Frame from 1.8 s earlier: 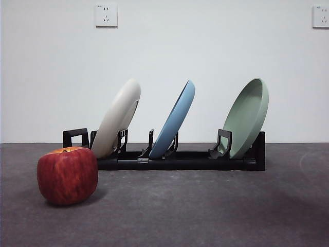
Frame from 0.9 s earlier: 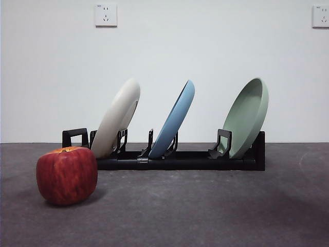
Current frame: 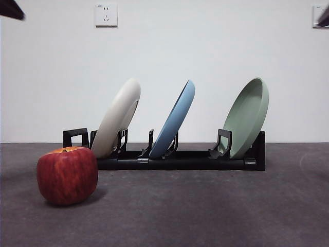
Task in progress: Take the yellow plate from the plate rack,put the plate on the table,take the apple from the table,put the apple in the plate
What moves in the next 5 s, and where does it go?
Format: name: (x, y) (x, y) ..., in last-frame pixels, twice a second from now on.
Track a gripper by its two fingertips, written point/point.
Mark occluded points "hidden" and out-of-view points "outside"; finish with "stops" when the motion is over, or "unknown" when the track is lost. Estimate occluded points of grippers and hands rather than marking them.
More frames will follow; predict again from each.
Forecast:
pale cream plate: (116, 119) (116, 119) (116, 119) (116, 113) (108, 24) (143, 3) (200, 79) (193, 143) (188, 192) (189, 196) (189, 196)
left gripper: (23, 20)/(25, 15) (77, 43)/(89, 33) (117, 81)/(136, 75) (133, 79)/(139, 79) outside outside (245, 50)/(251, 53) (234, 109)/(251, 118) (212, 115)/(240, 125) (169, 2)/(210, 1) outside
right gripper: (317, 25)/(328, 41) (279, 35)/(302, 53) (270, 36)/(296, 57) (270, 36)/(297, 57) (269, 34)/(295, 54) outside outside outside outside outside outside

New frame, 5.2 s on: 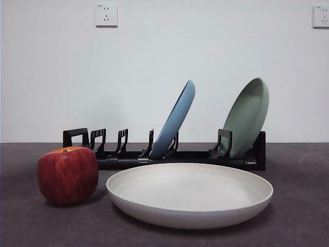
red apple: (67, 175) (67, 175) (67, 175) (78, 141) (148, 22) (245, 27) (209, 114) (192, 170) (193, 170) (196, 172) (193, 172)
right gripper: outside (40, 60)/(94, 74) (34, 187)/(91, 171) (49, 155)/(98, 144) (84, 32)/(131, 43) outside (185, 126)/(228, 117) (169, 183)/(211, 170) (167, 180)/(211, 168) (164, 152)/(208, 146) (168, 98)/(199, 103)

